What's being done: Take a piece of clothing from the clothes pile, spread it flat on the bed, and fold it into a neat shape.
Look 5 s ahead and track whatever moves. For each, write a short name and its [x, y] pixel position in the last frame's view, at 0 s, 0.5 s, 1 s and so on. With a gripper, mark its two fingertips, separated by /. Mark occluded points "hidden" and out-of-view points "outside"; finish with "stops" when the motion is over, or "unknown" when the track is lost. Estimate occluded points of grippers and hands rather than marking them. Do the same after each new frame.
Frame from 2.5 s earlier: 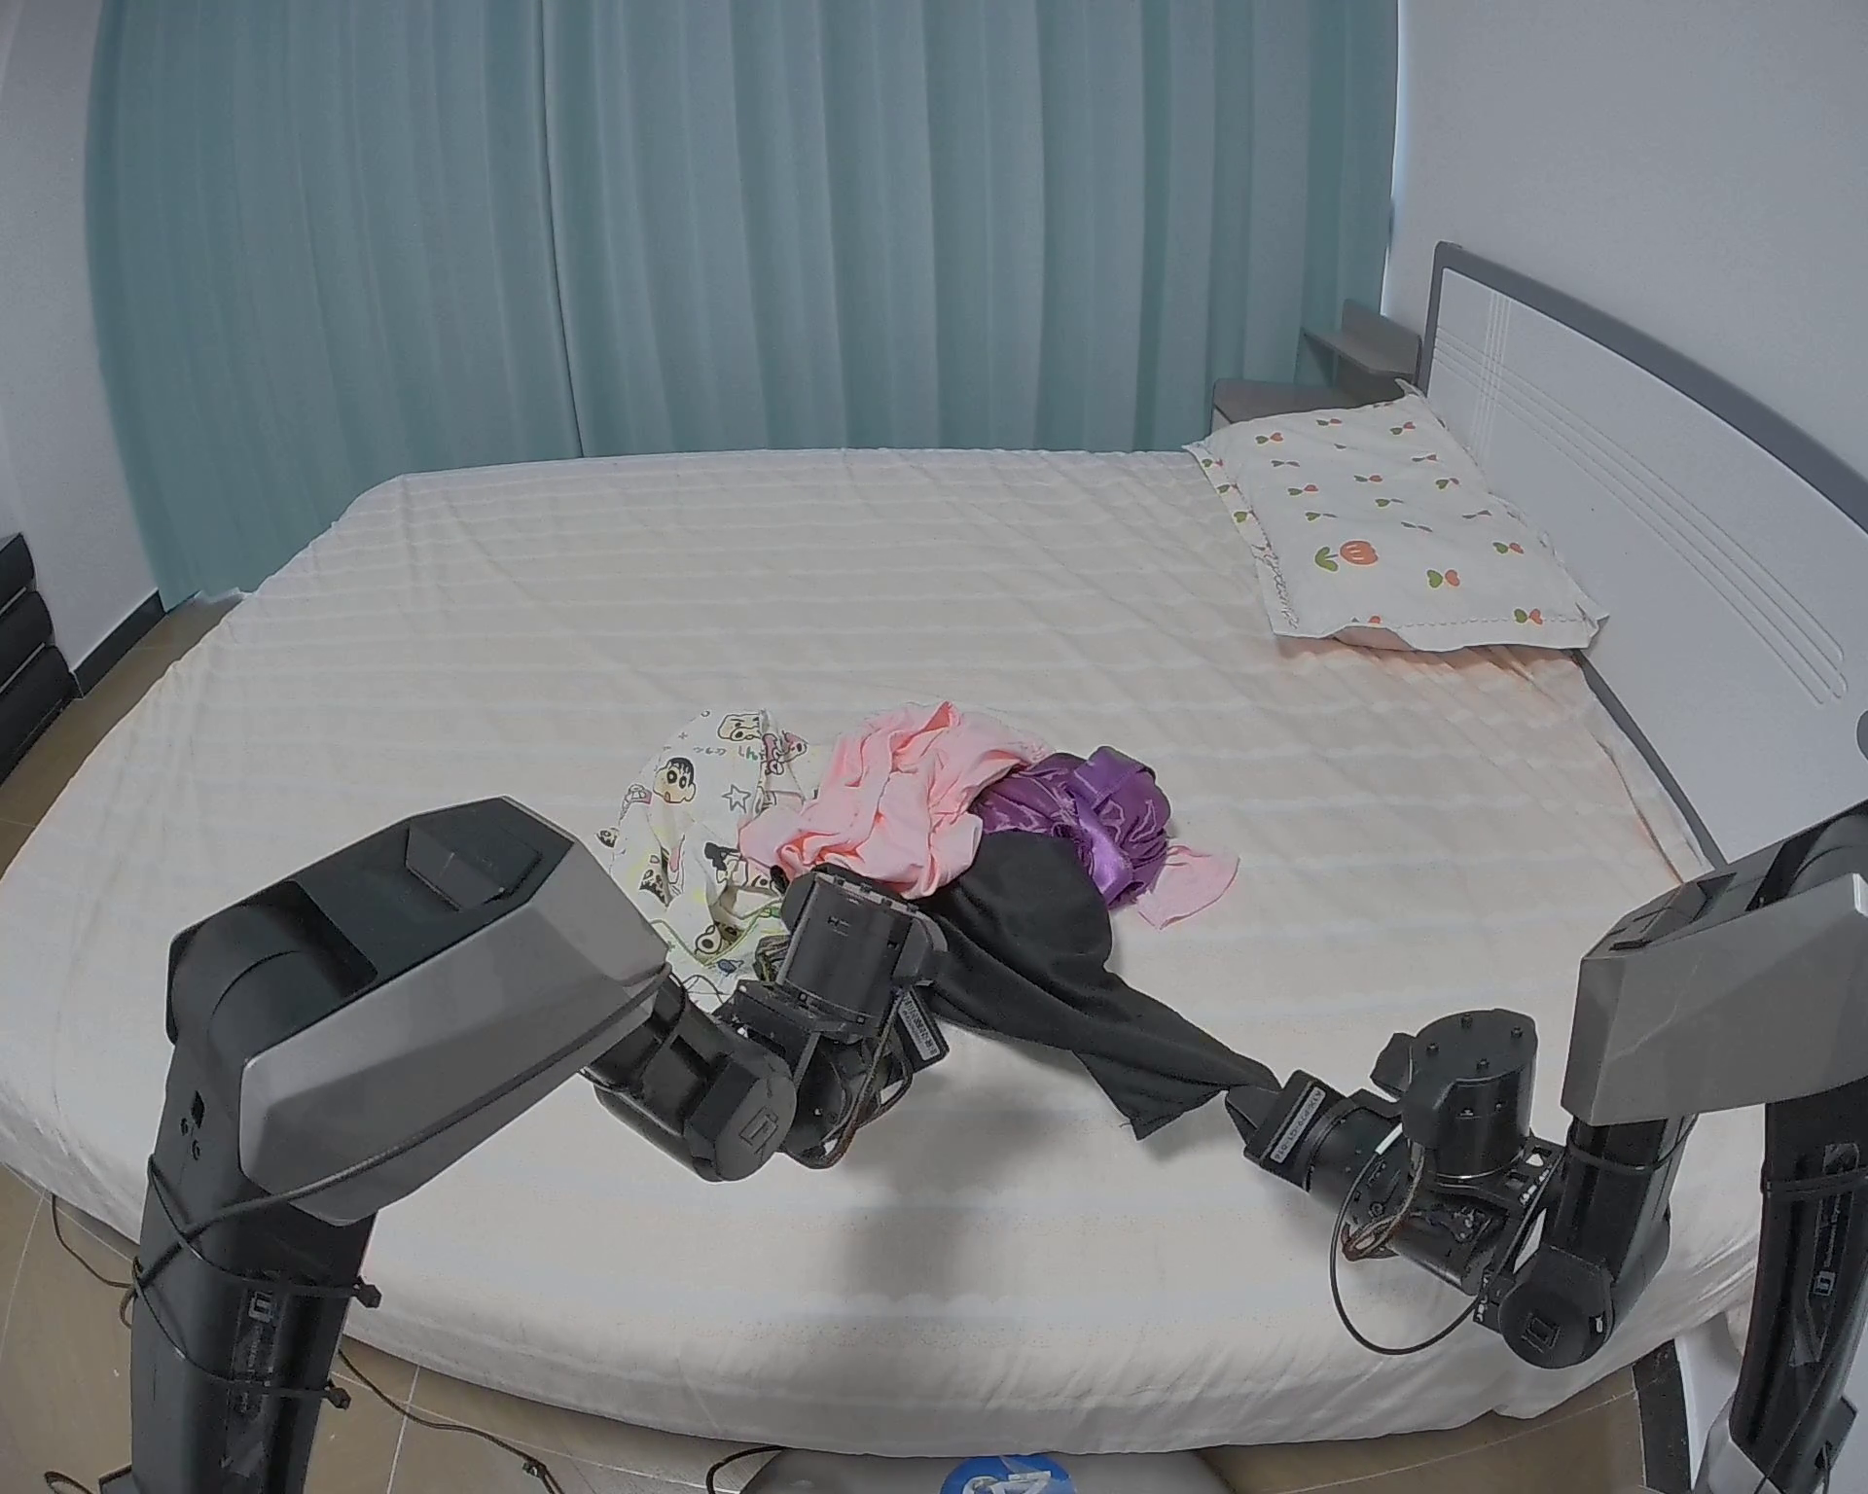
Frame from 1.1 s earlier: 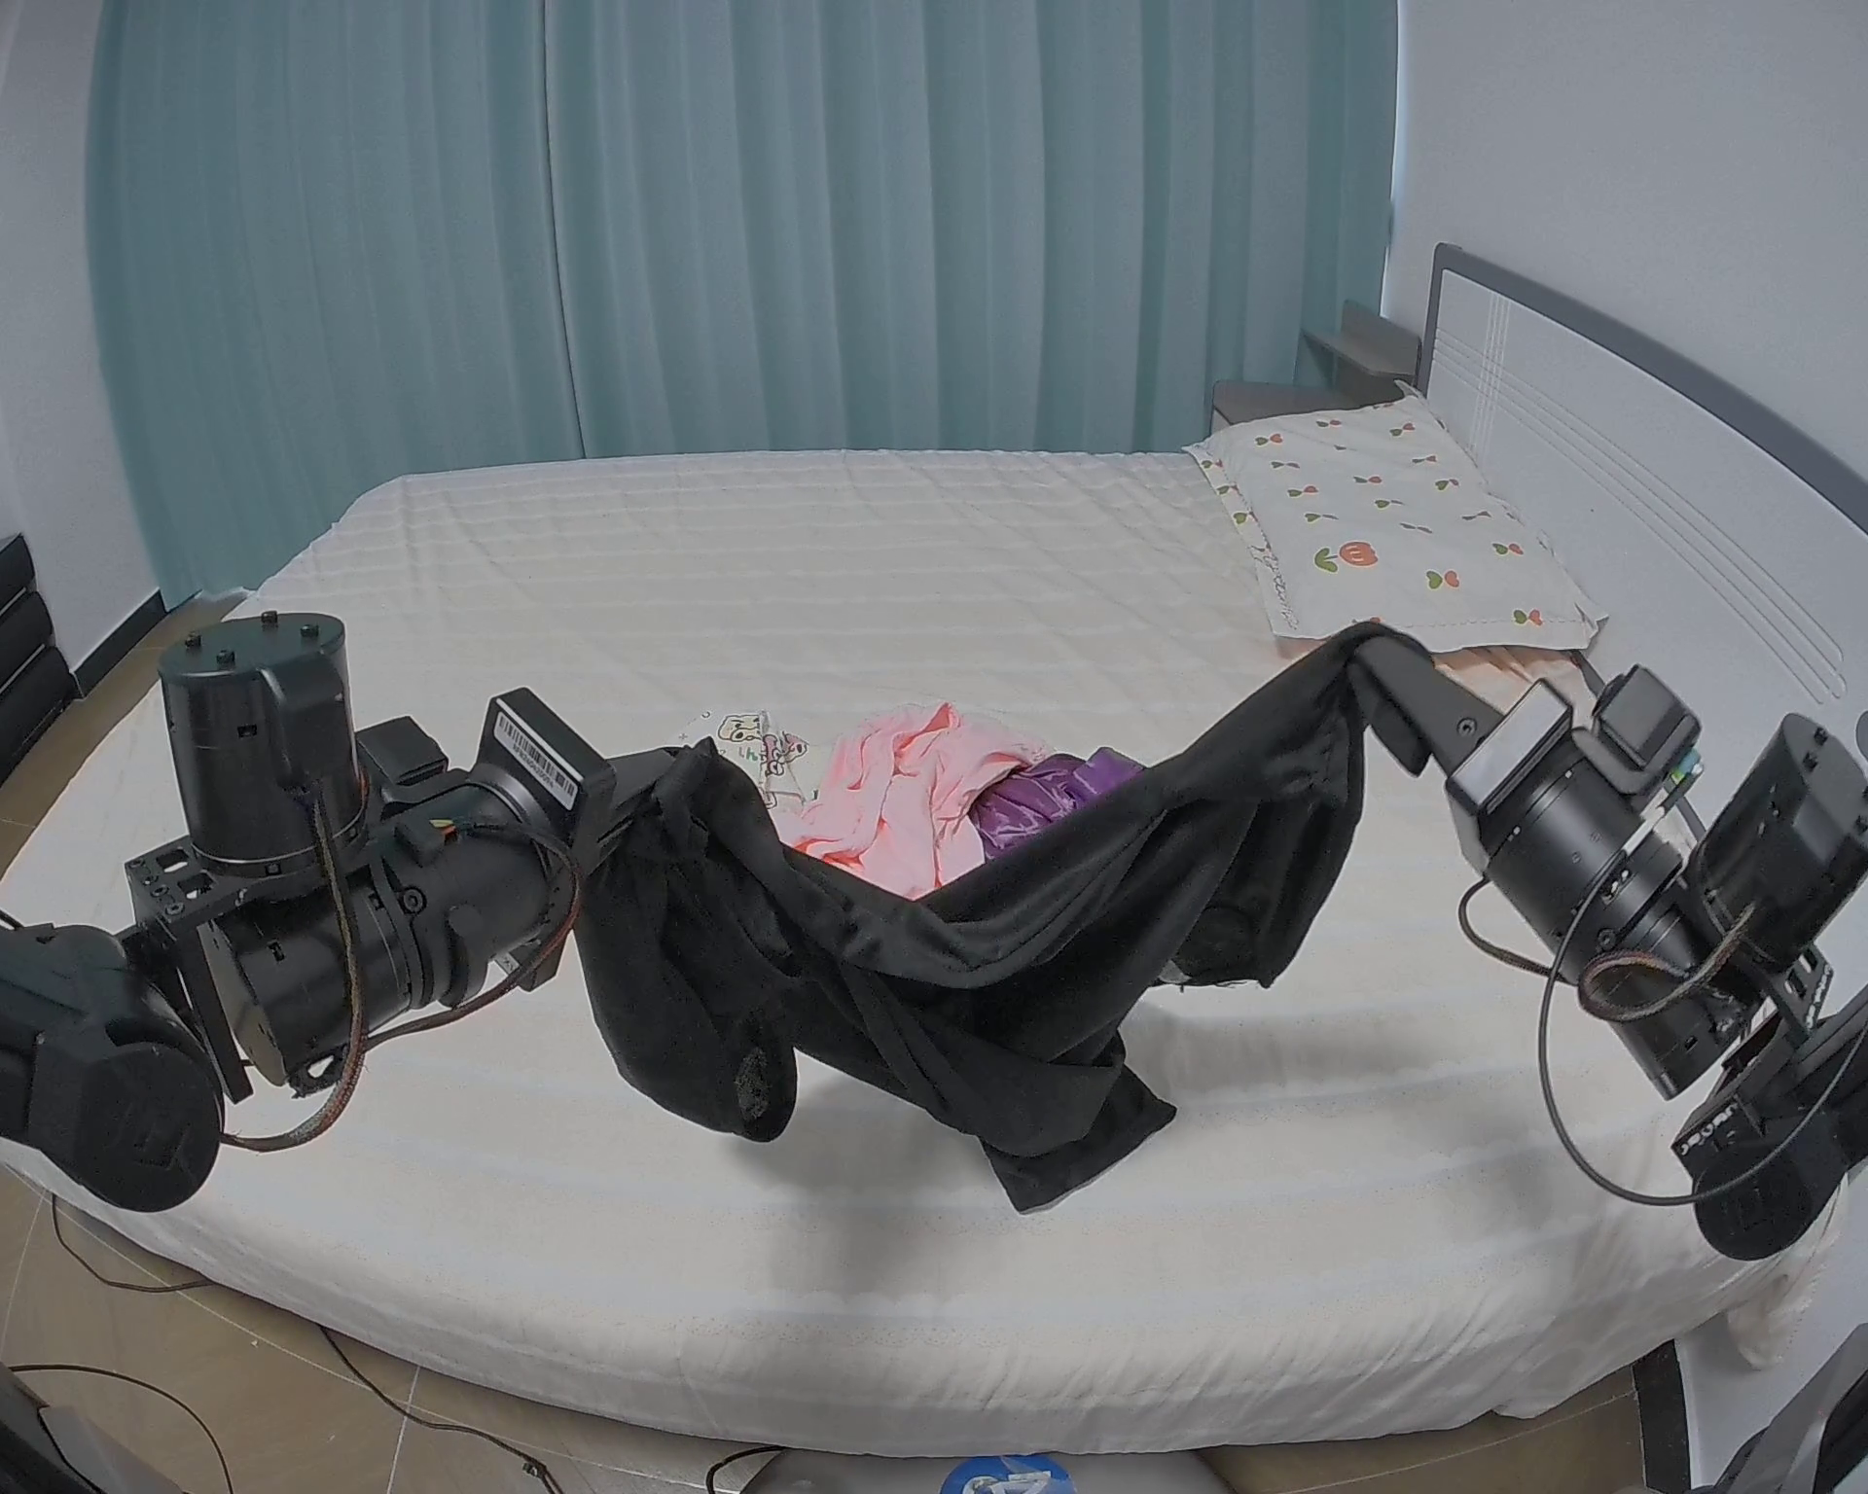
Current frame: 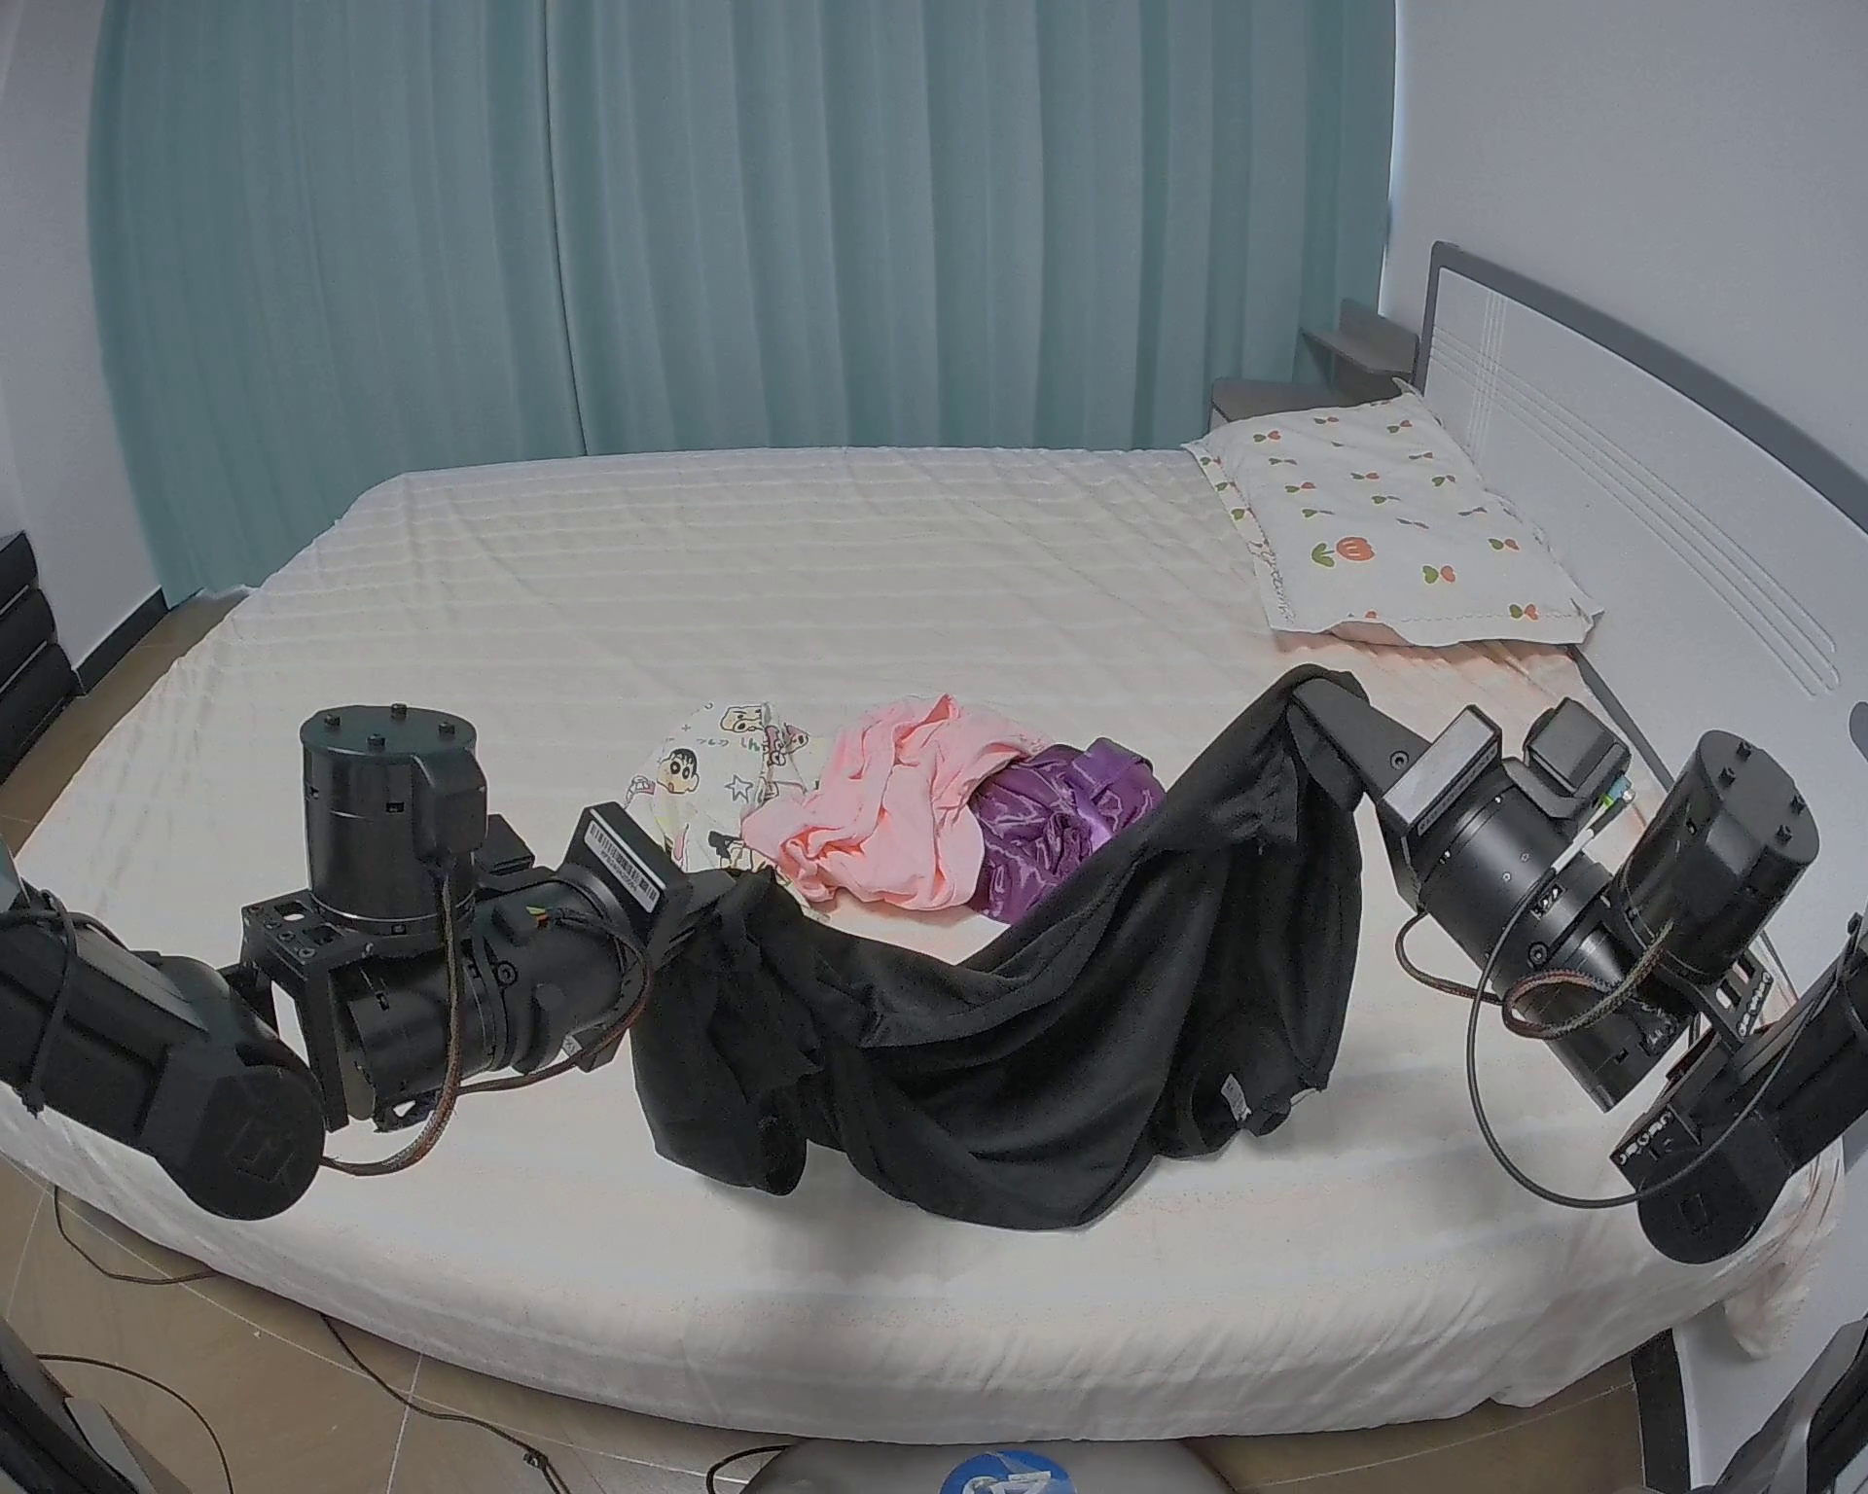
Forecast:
black T-shirt: [1022, 1010] [1014, 998] [1006, 986] [993, 987] [995, 1003] [997, 1020] [999, 1034] [1001, 1037] [1004, 1041] [1051, 965] [1128, 903]
robot's left gripper: [729, 900]/[735, 890] [715, 893]/[720, 882] [680, 858]/[685, 847] [665, 837]/[669, 826] [669, 850]/[674, 839] [674, 862]/[679, 851] [677, 866]/[682, 855] [678, 867]/[682, 856] [685, 890]/[691, 880] [688, 885]/[694, 873] [671, 800]/[676, 786]
robot's right gripper: [1309, 681]/[1312, 689] [1302, 694]/[1305, 702] [1298, 697]/[1301, 704] [1291, 708]/[1294, 715] [1285, 710]/[1288, 717] [1266, 719]/[1270, 726] [1239, 745]/[1243, 751] [1237, 742]/[1241, 748] [1252, 757]/[1255, 763] [1409, 614]/[1409, 621] [1588, 337]/[1588, 348]

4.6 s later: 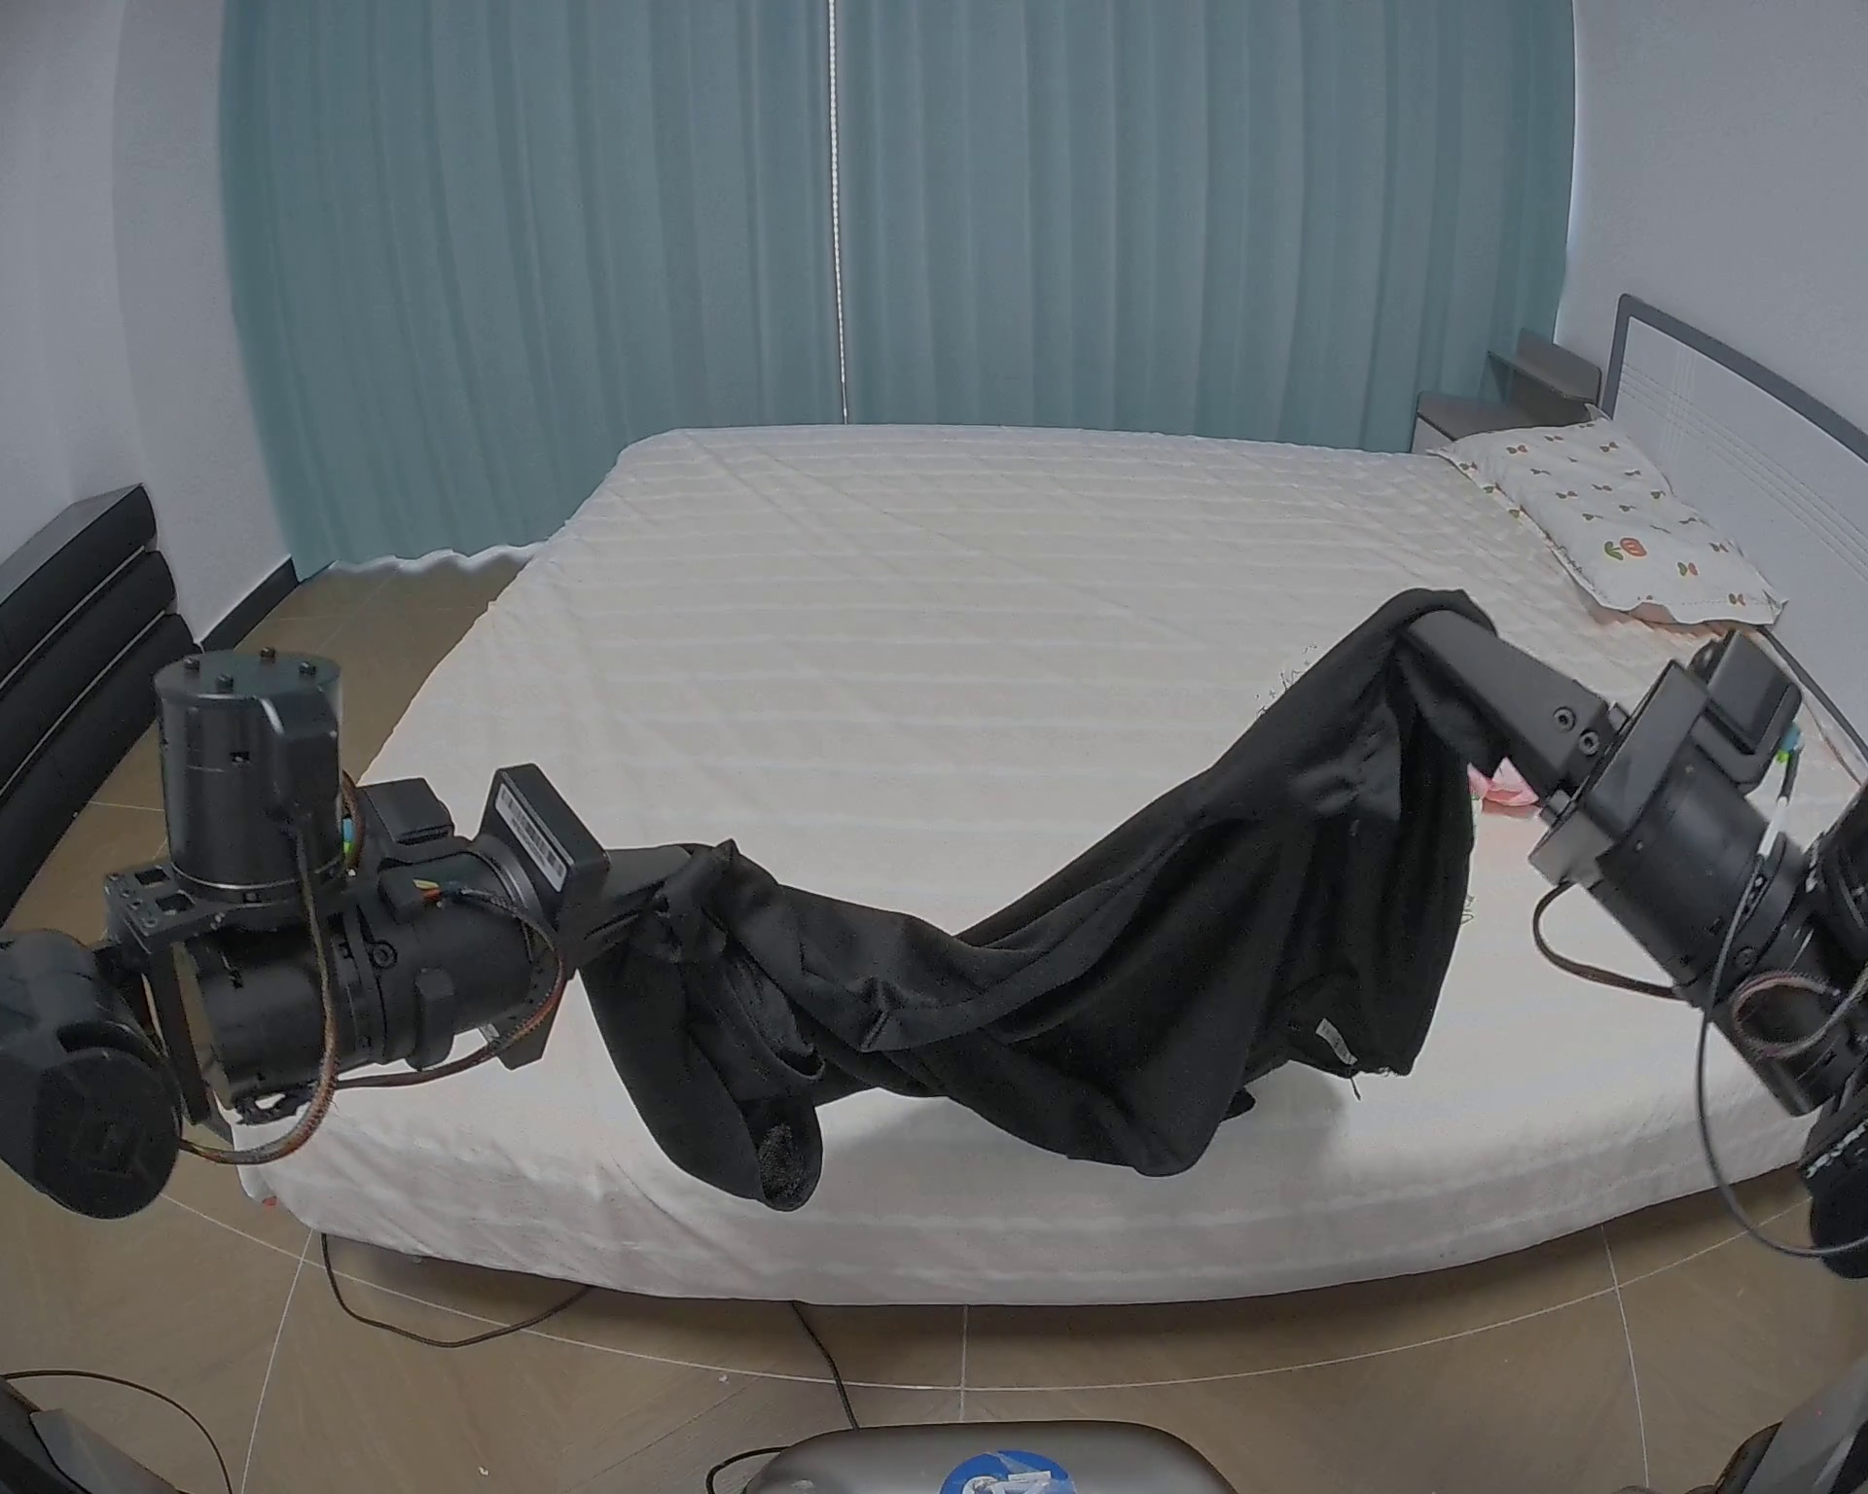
black T-shirt: [1062, 945] [1144, 893] [1134, 903] [1117, 958] [1080, 1060] [1045, 1123] [1045, 1123] [1045, 1123] [1050, 1121] [1078, 1108] [1101, 1084]
robot's left gripper: [680, 867]/[686, 855] [685, 810]/[690, 798] [740, 872]/[745, 861] [749, 848]/[754, 837] [750, 901]/[763, 869] [666, 930]/[713, 804] [601, 971]/[656, 852] [629, 1061]/[700, 944] [635, 1062]/[706, 946] [642, 1082]/[717, 973] [662, 1112]/[753, 1019]
robot's right gripper: [1448, 590]/[1448, 598] [1558, 353]/[1560, 363] [1432, 391]/[1436, 399] [1310, 454]/[1315, 460] [1204, 588]/[1254, 634] [1206, 652]/[1287, 722] [1236, 916]/[1325, 973] [1273, 1118]/[1370, 1149] [1250, 1189]/[1334, 1201] [1366, 1119]/[1372, 1122] [1451, 994]/[1456, 998]

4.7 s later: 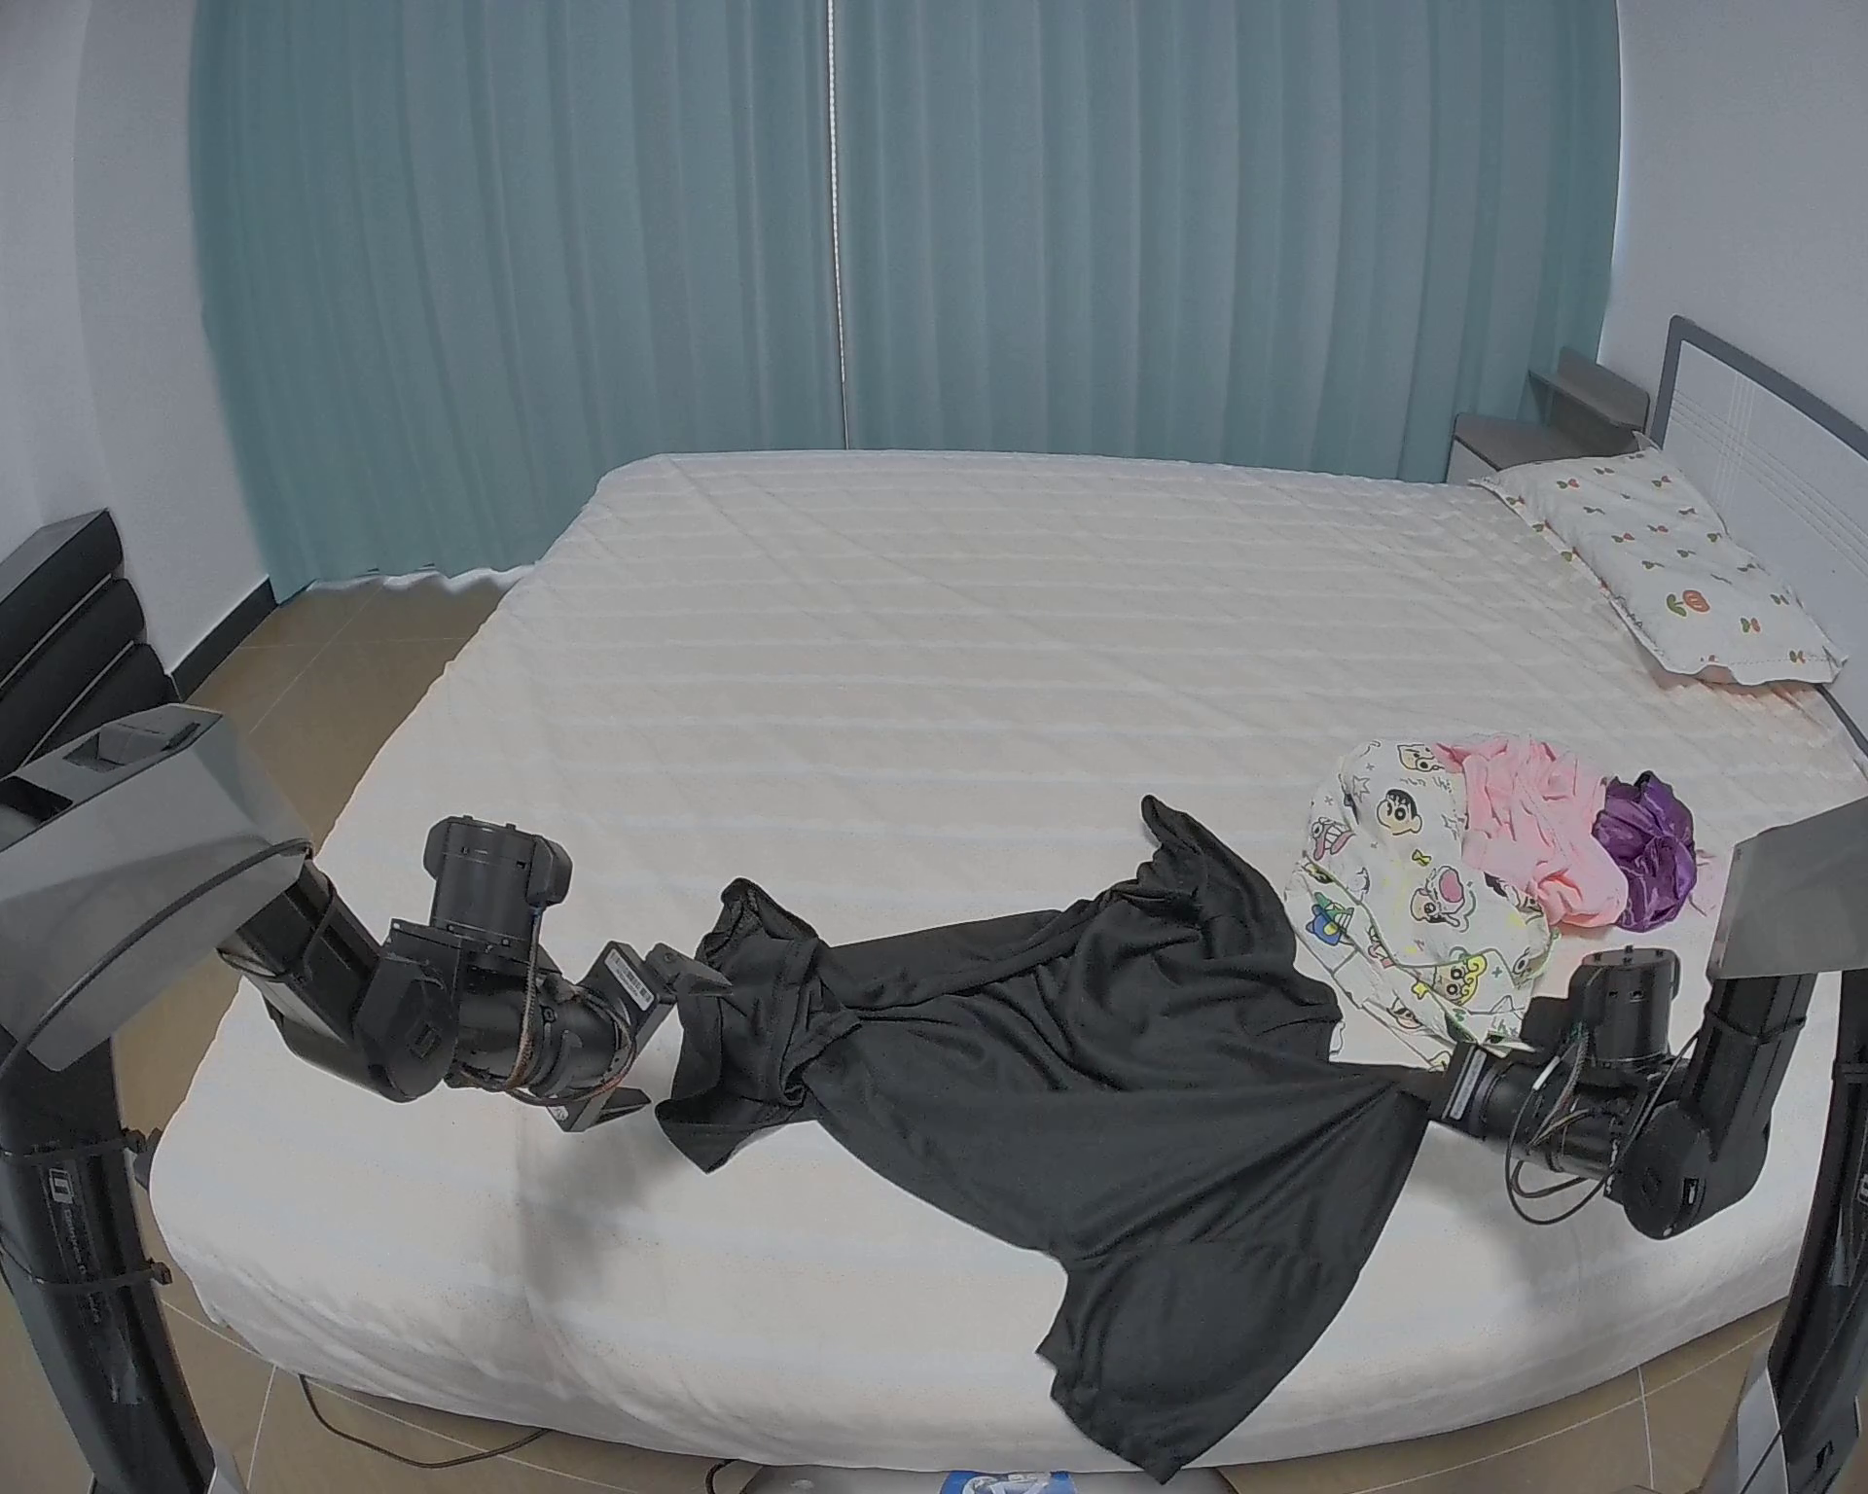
black T-shirt: [1089, 1103] [1109, 1071] [1115, 1071] [1100, 1070] [1086, 1069] [1072, 1068] [1059, 1070] [1047, 1073] [1039, 1074] [1039, 1074] [1018, 1062]
robot's left gripper: [654, 1099]/[734, 994] [659, 1120]/[758, 1037] [653, 1167]/[765, 1099] [662, 1130]/[718, 1099] [642, 1115]/[648, 1111] [516, 1074]/[522, 1071] [468, 1106]/[554, 1051] [553, 1011]/[642, 915] [677, 995]/[786, 924] [672, 1020]/[758, 992] [626, 917]/[632, 914]
robot's right gripper: [1418, 1061]/[1423, 1064] [1458, 979]/[1463, 983] [1454, 984]/[1459, 988] [1444, 995]/[1448, 998] [1438, 997]/[1442, 1000] [1434, 1001]/[1439, 1005] [1412, 969]/[1477, 1023] [1367, 992]/[1435, 1042] [1329, 1038]/[1401, 1084] [1323, 1048]/[1396, 1093] [1316, 1070]/[1391, 1112]

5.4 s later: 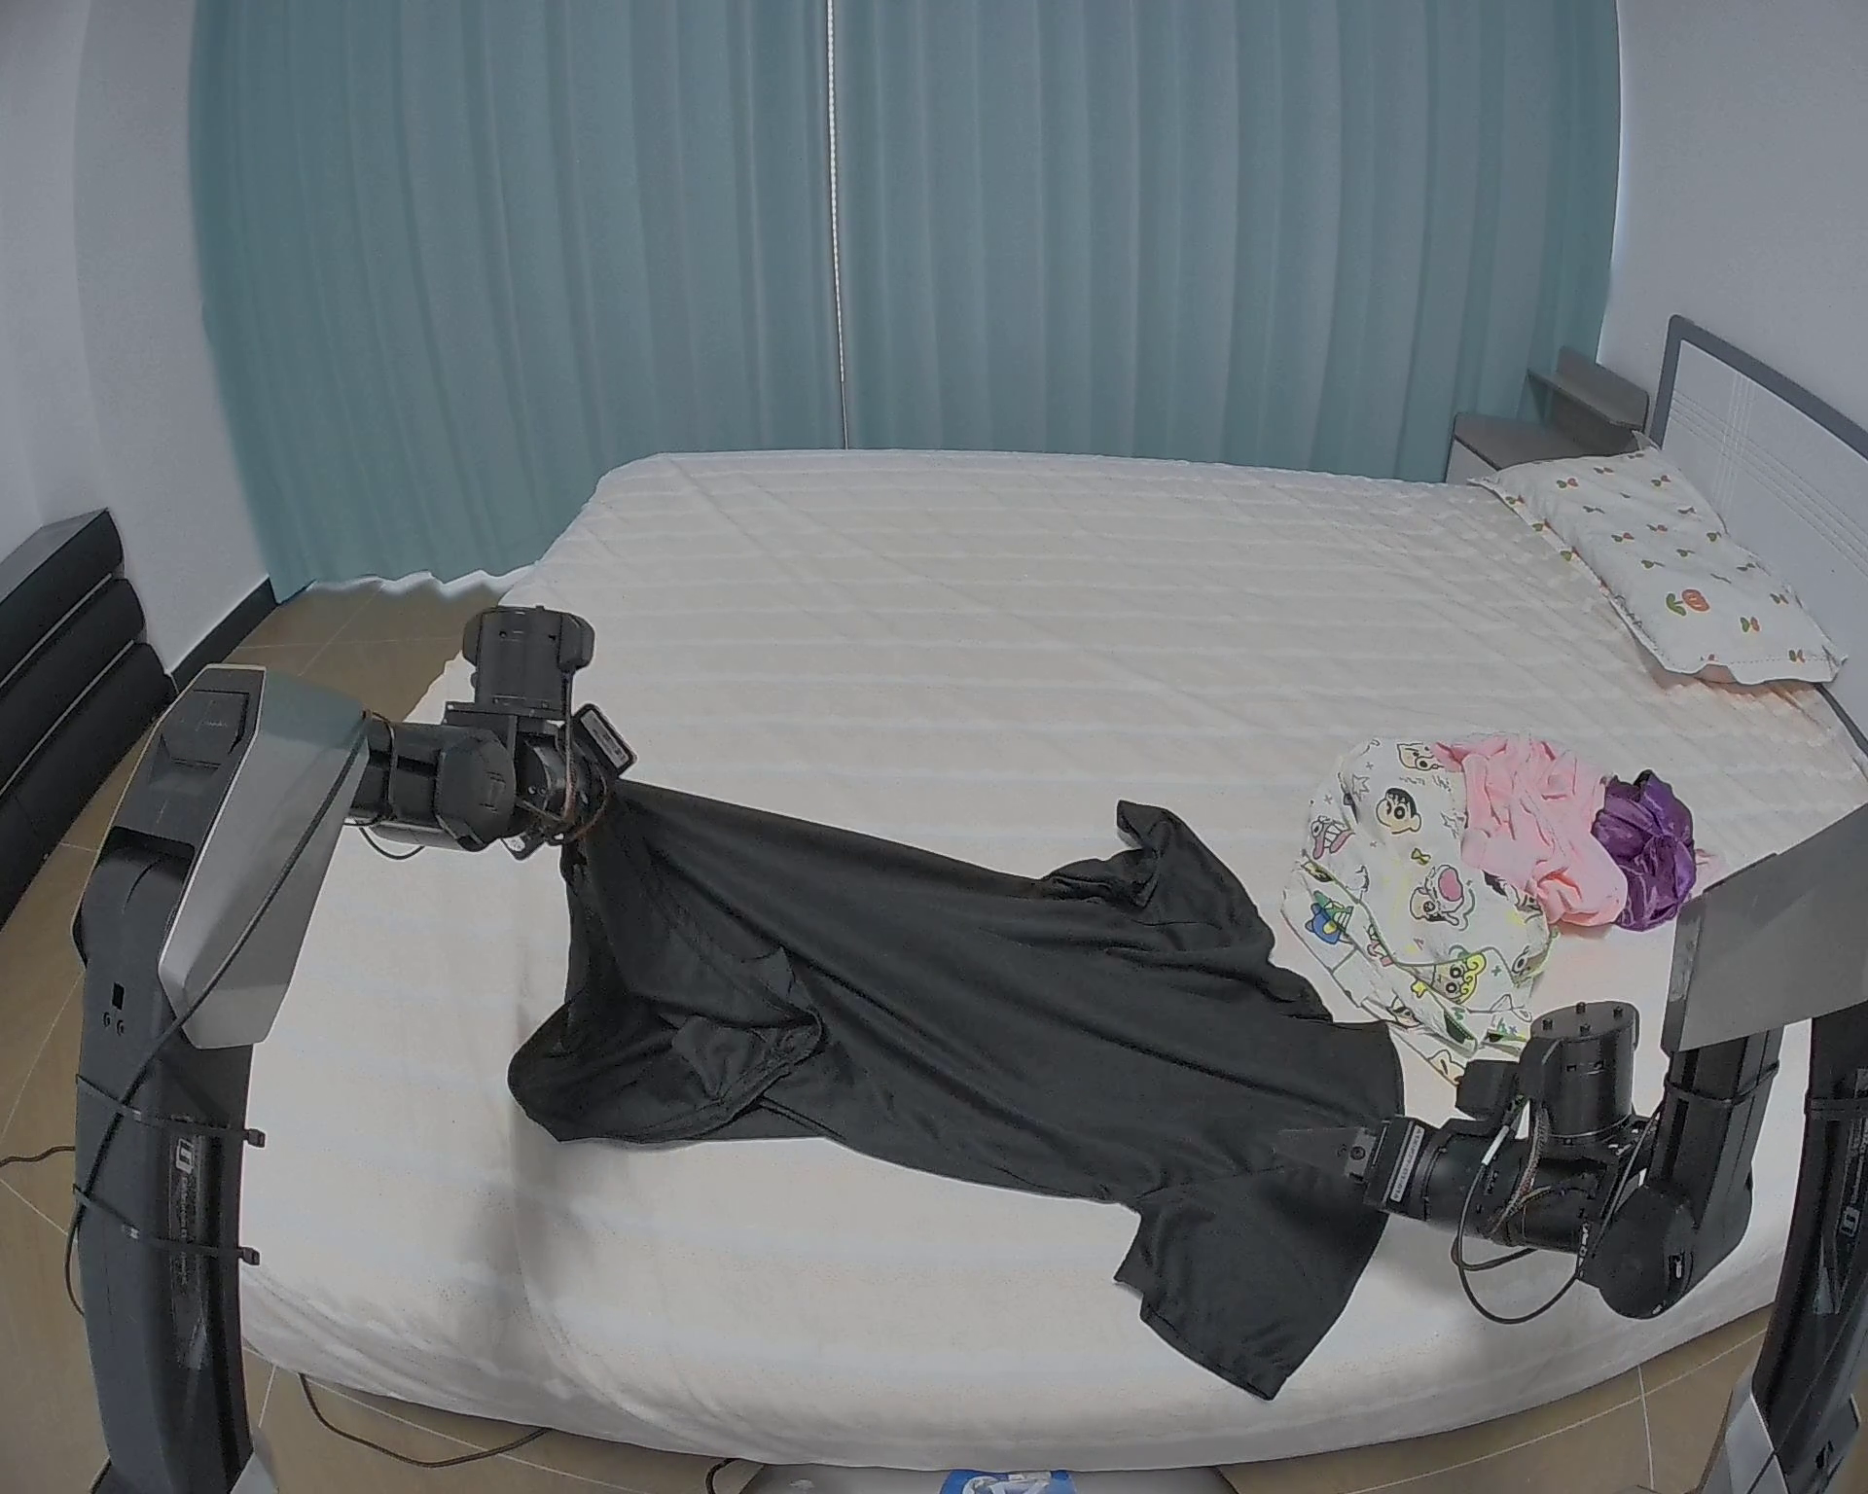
robot's left gripper: [572, 772]/[577, 768] [549, 832]/[617, 743] [561, 933]/[628, 837] [557, 991]/[622, 886] [550, 1018]/[619, 916] [631, 1087]/[721, 996] [639, 1141]/[743, 1065] [588, 1158]/[699, 1087] [578, 1145]/[686, 1083] [613, 1143]/[619, 1139] [499, 1216]/[506, 1213]
robot's right gripper: [1282, 1139]/[1364, 1169] [1265, 1221]/[1355, 1234] [1245, 1266]/[1339, 1269] [1226, 1268]/[1324, 1266] [1317, 1285]/[1323, 1284] [1384, 1260]/[1389, 1259] stops

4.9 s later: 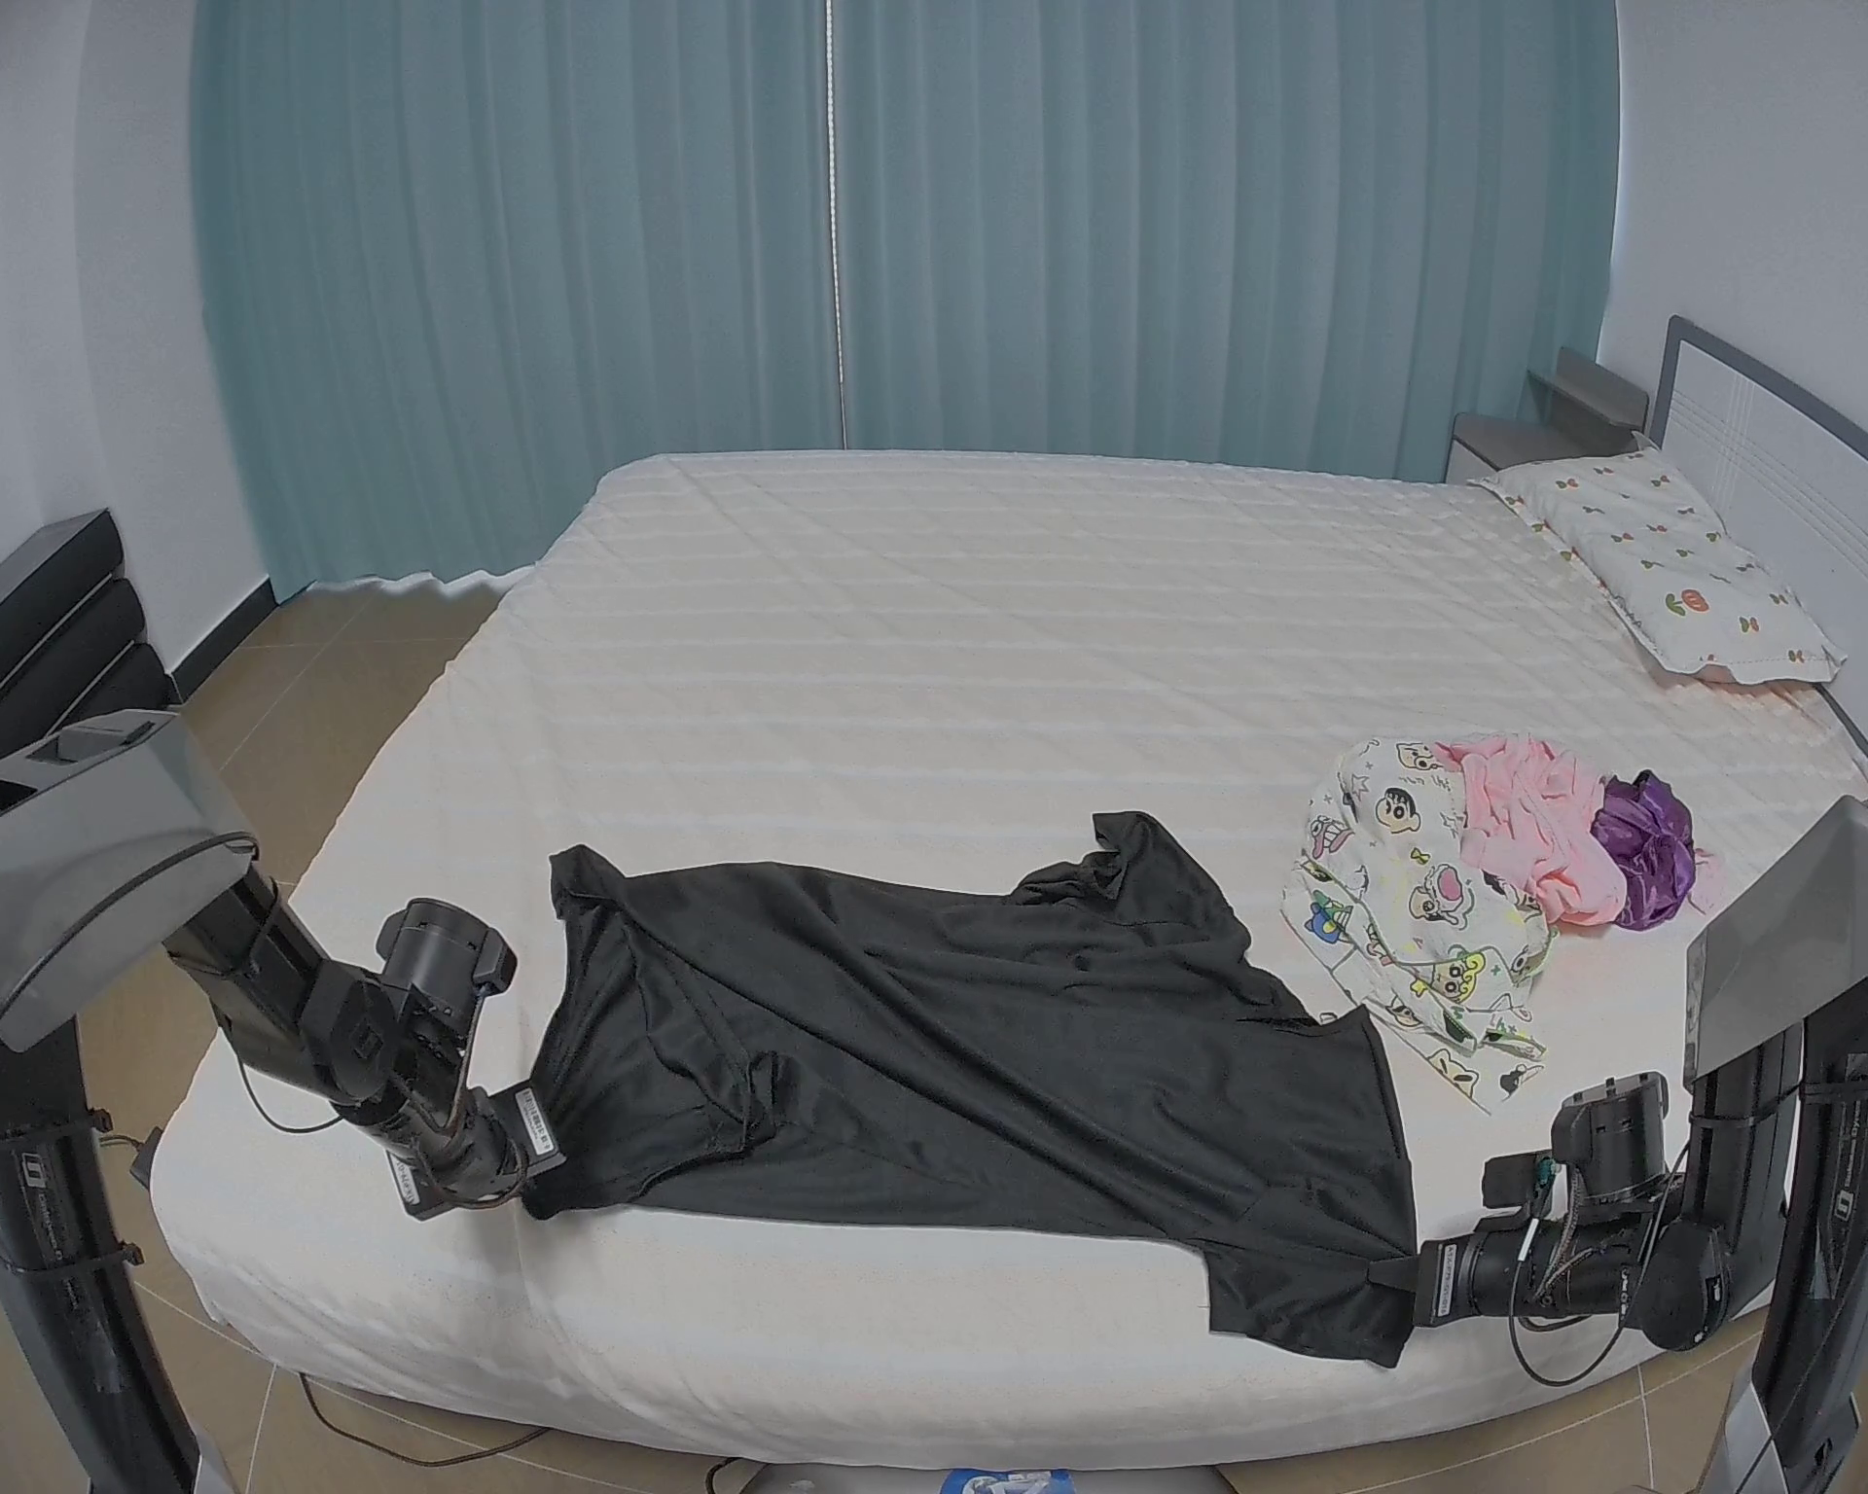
black T-shirt: [978, 1065] [952, 1094] [952, 1094] [952, 1094] [952, 1094] [950, 1092] [942, 1085] [938, 1083] [979, 1087] stops
robot's left gripper: [516, 1198]/[523, 1195] [414, 1245]/[489, 1218] [435, 1152]/[545, 1085] [605, 1125]/[730, 1068] [656, 1154]/[781, 1110] [664, 1149]/[672, 1146] [540, 1169]/[548, 1166] [468, 1164]/[476, 1160] [435, 1176]/[538, 1115] [520, 1141]/[626, 1058] [679, 1053]/[781, 966]
robot's right gripper: [1379, 1264]/[1384, 1263] [1383, 1261]/[1388, 1260] [1382, 1262]/[1387, 1260] [1379, 1266]/[1385, 1265] [1376, 1270]/[1381, 1269] [1377, 1271]/[1382, 1270] [1379, 1270]/[1384, 1269] [1396, 1243]/[1401, 1242] stops

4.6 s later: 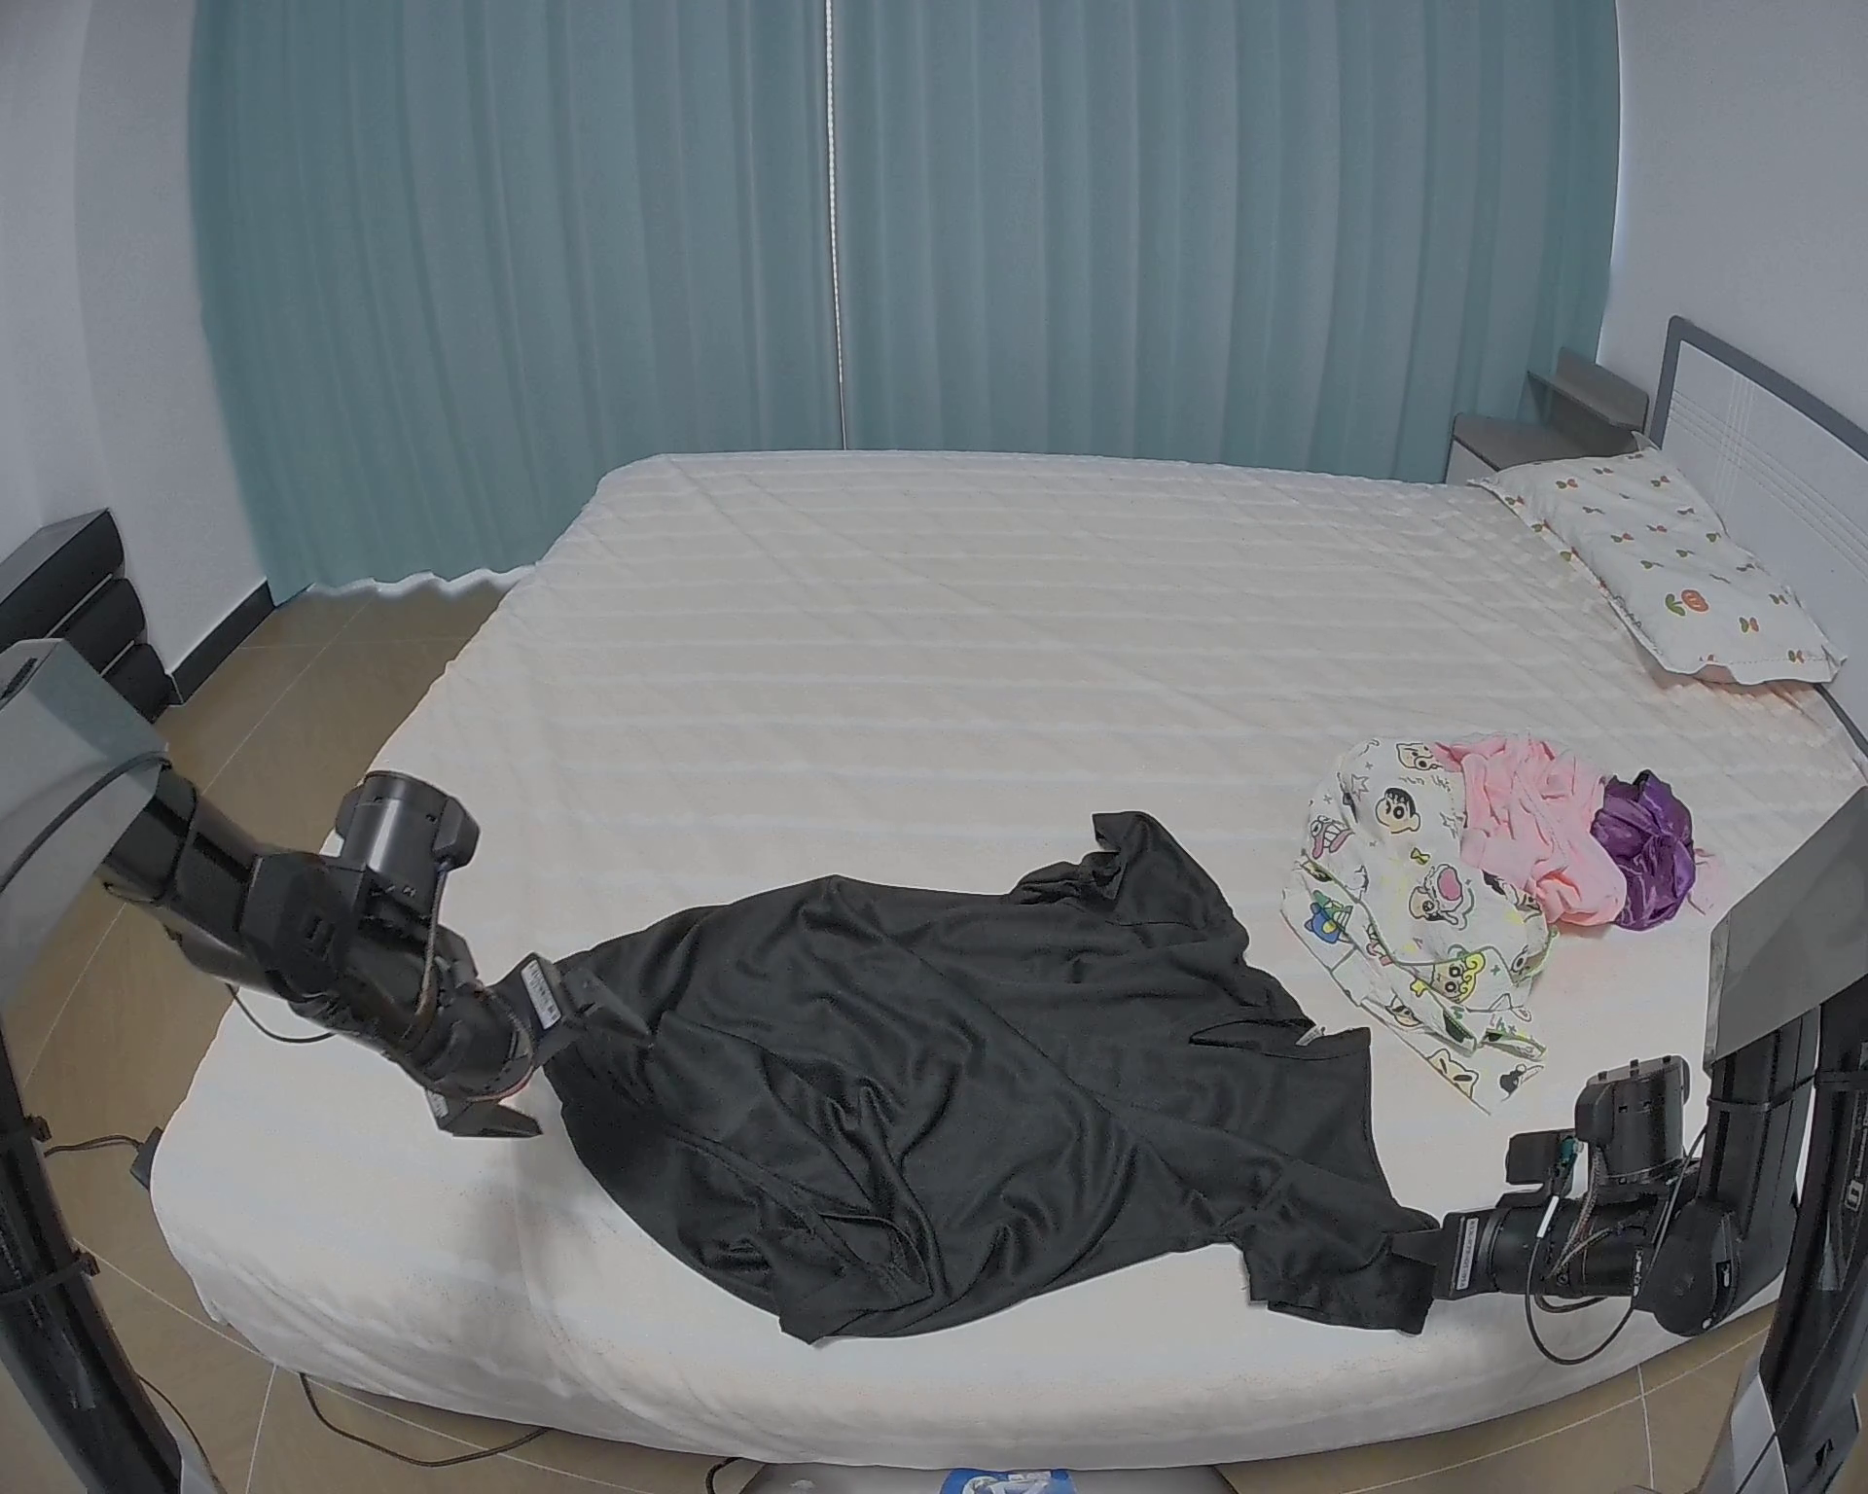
black T-shirt: [989, 1088] [989, 1088] [989, 1088] [985, 1088] [978, 1088] [978, 1088] [978, 1088] [978, 1088] [975, 1081] [960, 1044] [960, 1027]
robot's left gripper: [558, 1113]/[663, 1025] [709, 1056]/[812, 972] [781, 1070]/[819, 1044] [707, 1048]/[713, 1044] [592, 1028]/[603, 1019] [553, 1012]/[651, 927] [545, 972]/[633, 895] [529, 991]/[614, 918] [572, 960]/[577, 955] [544, 802]/[548, 796] [526, 768]/[533, 756]

